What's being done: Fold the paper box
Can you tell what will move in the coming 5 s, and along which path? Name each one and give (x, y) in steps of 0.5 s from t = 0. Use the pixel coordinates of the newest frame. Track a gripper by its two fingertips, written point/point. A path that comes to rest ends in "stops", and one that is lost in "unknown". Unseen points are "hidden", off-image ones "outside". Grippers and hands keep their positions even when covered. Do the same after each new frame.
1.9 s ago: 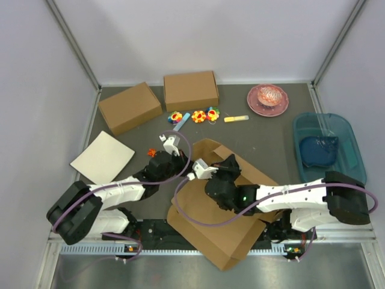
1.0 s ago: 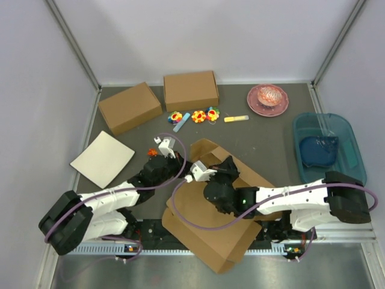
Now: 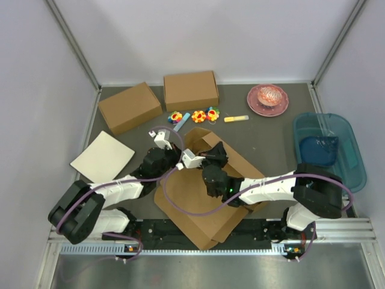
robot's left gripper: (190, 153)/(190, 153) (195, 157)/(195, 157) (196, 163)/(196, 163) (202, 172)/(204, 173) (189, 171)/(194, 173) (173, 162)/(176, 162) (187, 144)/(190, 143) (194, 153)/(200, 154) (190, 154)/(201, 159) (191, 152)/(203, 158) (193, 149)/(205, 156)

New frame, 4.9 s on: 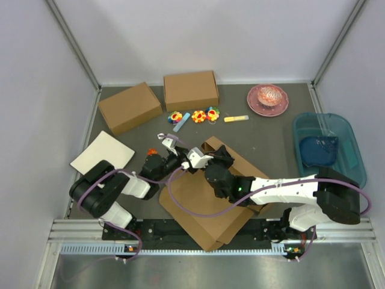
robot's left gripper: (193, 149)/(205, 156) (191, 147)/(203, 155) (192, 151)/(204, 159) (192, 150)/(204, 159) (192, 151)/(204, 159) (197, 158)/(206, 165) (187, 149)/(198, 158) (179, 140)/(194, 143) (192, 143)/(205, 147) (193, 150)/(205, 157) (201, 150)/(213, 159)

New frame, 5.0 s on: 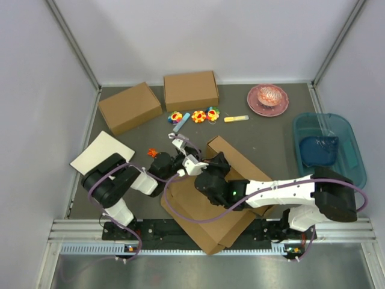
unfolded brown cardboard box: (215, 195) (214, 194) (212, 194) (214, 192) (216, 189) (213, 186) (211, 188) (208, 190) stops
robot's left gripper: (201, 150)/(213, 159) (210, 148)/(215, 152) (209, 149)/(209, 149) (203, 146)/(203, 146) (195, 147)/(195, 147) (185, 149)/(185, 149) (182, 152)/(182, 152) (180, 154)/(180, 154) (177, 155)/(177, 155) (176, 155)/(176, 155) (173, 155)/(173, 155)
robot's right gripper: (220, 153)/(220, 152) (219, 154)/(219, 154) (212, 159)/(218, 151) (214, 153)/(230, 141) (232, 141)/(254, 135) (252, 144)/(276, 143) (250, 153)/(269, 150) (248, 151)/(260, 148) (247, 152)/(247, 152) (238, 154)/(252, 151) (249, 159)/(266, 157)

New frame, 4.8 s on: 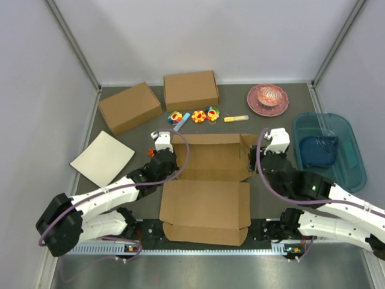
robot's left gripper: (174, 155)/(174, 155) (173, 156)/(173, 156) (172, 156)/(172, 156) (171, 155)/(171, 155) (172, 155)/(172, 155) (174, 154)/(174, 154) (173, 154)/(173, 154) (182, 154)/(182, 154) (182, 155)/(182, 155) (180, 155)/(180, 155) (175, 154)/(175, 154)
robot's right gripper: (250, 153)/(267, 151) (248, 162)/(262, 160) (254, 162)/(257, 162) (249, 165)/(249, 164) (239, 167)/(239, 167) (228, 169)/(238, 167) (231, 169)/(245, 165) (246, 167)/(263, 165) (255, 166)/(257, 166) (245, 159)/(245, 159) (236, 158)/(236, 158)

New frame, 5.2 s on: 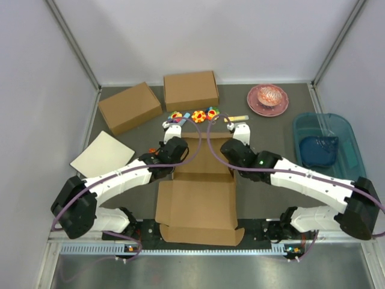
unfolded brown cardboard box: (200, 190) (202, 190) (201, 190) (201, 191) (202, 190) (202, 190) (203, 189) (204, 188) (205, 187) (205, 186) (206, 178)
robot's left gripper: (174, 153)/(174, 153) (173, 153)/(173, 153) (175, 152)/(175, 152) (175, 152)/(175, 152) (175, 152)/(175, 152) (174, 153)/(174, 153) (173, 153)/(173, 153) (173, 152)/(173, 152) (173, 152)/(173, 152) (174, 152)/(174, 152) (175, 141)/(175, 141)
robot's right gripper: (233, 156)/(234, 156) (225, 154)/(228, 154) (217, 163)/(232, 158) (227, 162)/(243, 157) (251, 151)/(268, 151) (240, 158)/(256, 157) (230, 151)/(247, 149) (233, 149)/(238, 148) (237, 145)/(239, 144) (239, 149)/(239, 149) (242, 139)/(242, 139)

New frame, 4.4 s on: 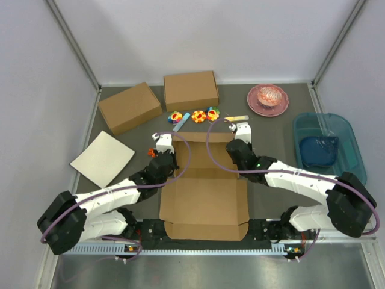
unfolded brown cardboard box: (205, 187) (206, 179) (208, 171) (207, 175) (205, 169) (207, 170) (210, 171) stops
robot's left gripper: (174, 151)/(174, 151) (176, 143)/(176, 143) (177, 139)/(177, 139) (176, 142)/(176, 142) (170, 142)/(170, 142) (174, 140)/(174, 140) (180, 141)/(180, 141) (175, 141)/(189, 143) (168, 141)/(187, 145) (167, 131)/(183, 133) (178, 133)/(190, 132)
robot's right gripper: (239, 150)/(240, 149) (242, 141)/(242, 141) (241, 138)/(241, 138) (239, 149)/(251, 148) (235, 156)/(249, 152) (242, 134)/(260, 134) (232, 127)/(246, 128) (233, 128)/(245, 130) stops

